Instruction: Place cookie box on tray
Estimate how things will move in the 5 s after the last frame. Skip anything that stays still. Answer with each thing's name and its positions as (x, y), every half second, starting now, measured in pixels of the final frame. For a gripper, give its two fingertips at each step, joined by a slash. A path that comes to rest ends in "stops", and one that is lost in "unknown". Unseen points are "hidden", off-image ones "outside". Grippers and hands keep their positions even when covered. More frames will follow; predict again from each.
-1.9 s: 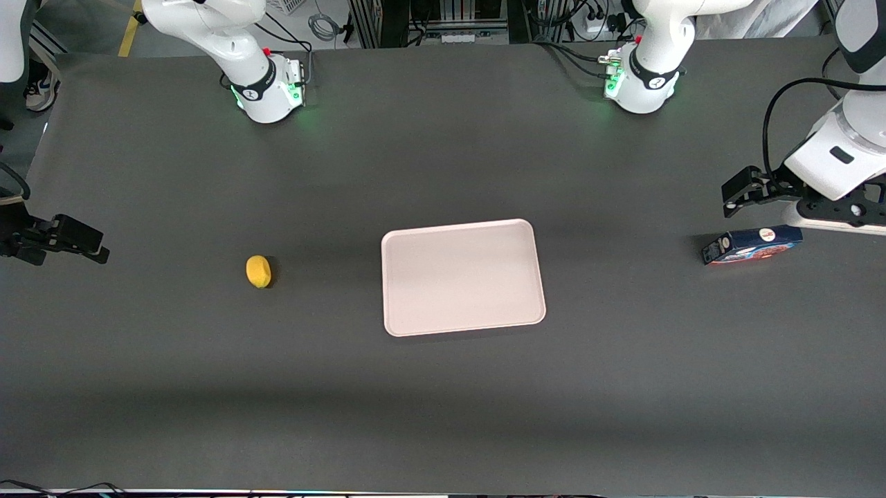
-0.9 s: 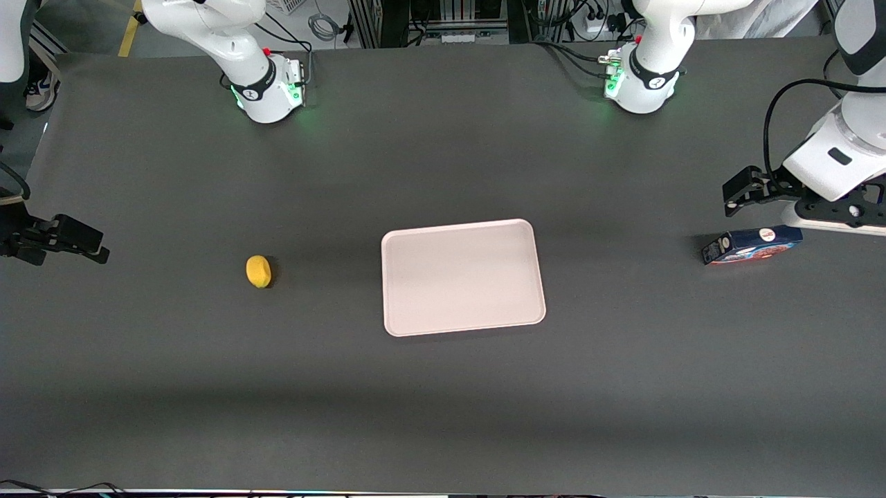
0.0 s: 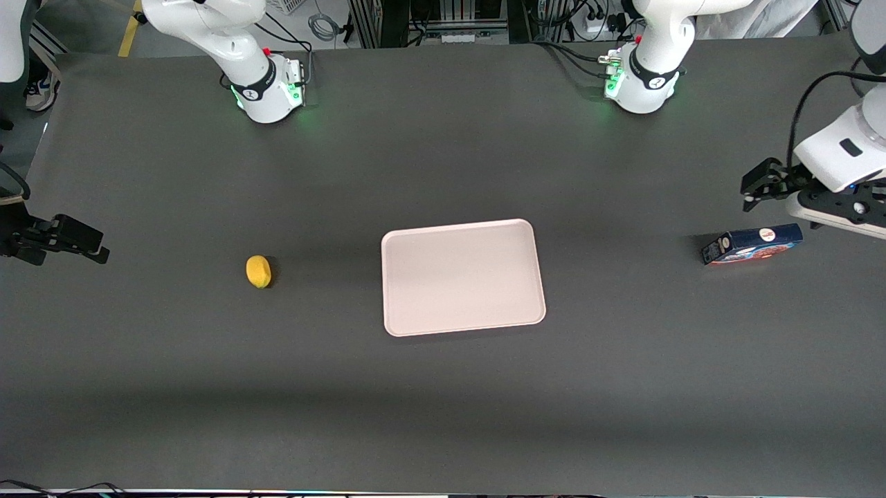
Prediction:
right gripper: (742, 187)/(746, 209) (799, 209)/(851, 255) (811, 212)/(850, 261) (802, 214)/(836, 259) (783, 210)/(810, 252) (769, 206)/(792, 248) (761, 208)/(783, 249) (754, 209)/(776, 249) (750, 213)/(773, 251) (746, 219)/(767, 253) (749, 230)/(761, 255)

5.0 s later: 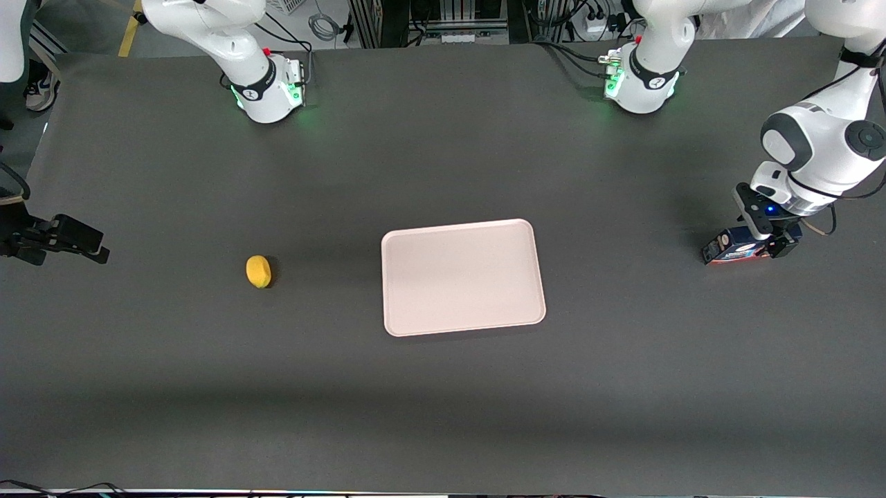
dark blue cookie box: (752, 245) (752, 246) (756, 261) (782, 268) (811, 263) (746, 258) (650, 242) (555, 230) (532, 243) (519, 252) (514, 256)
right gripper: (749, 230)/(761, 255) (755, 237)/(761, 253) (760, 248)/(767, 266) (788, 255)/(793, 275) (818, 249)/(825, 270) (745, 242)/(762, 258) (640, 230)/(665, 237) (541, 224)/(566, 224) (521, 241)/(543, 239) (508, 249)/(530, 248) (503, 253)/(525, 250)

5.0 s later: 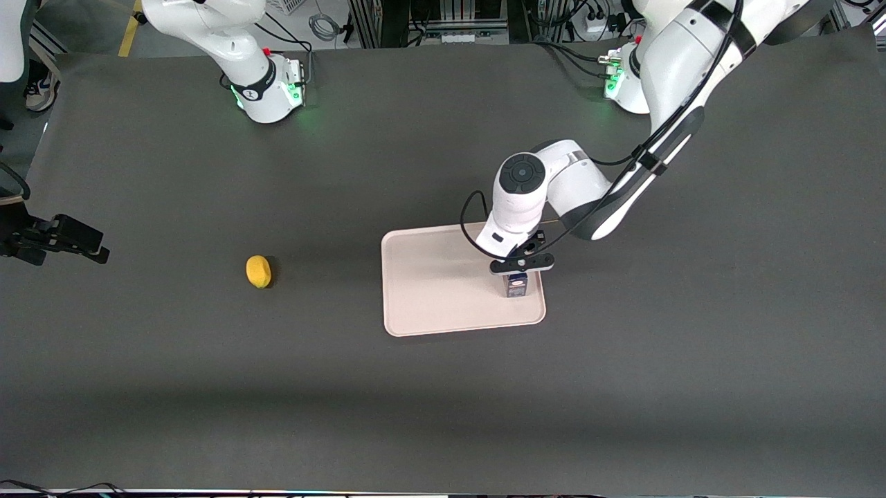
right gripper: (503, 253)/(525, 250) (500, 253)/(529, 250) (497, 253)/(534, 250) (504, 243)/(546, 241) (551, 231)/(597, 239) (675, 223)/(721, 252) (775, 226)/(821, 268) (802, 232)/(849, 283) (796, 240)/(814, 273) (792, 250)/(790, 266) (786, 253)/(785, 269)

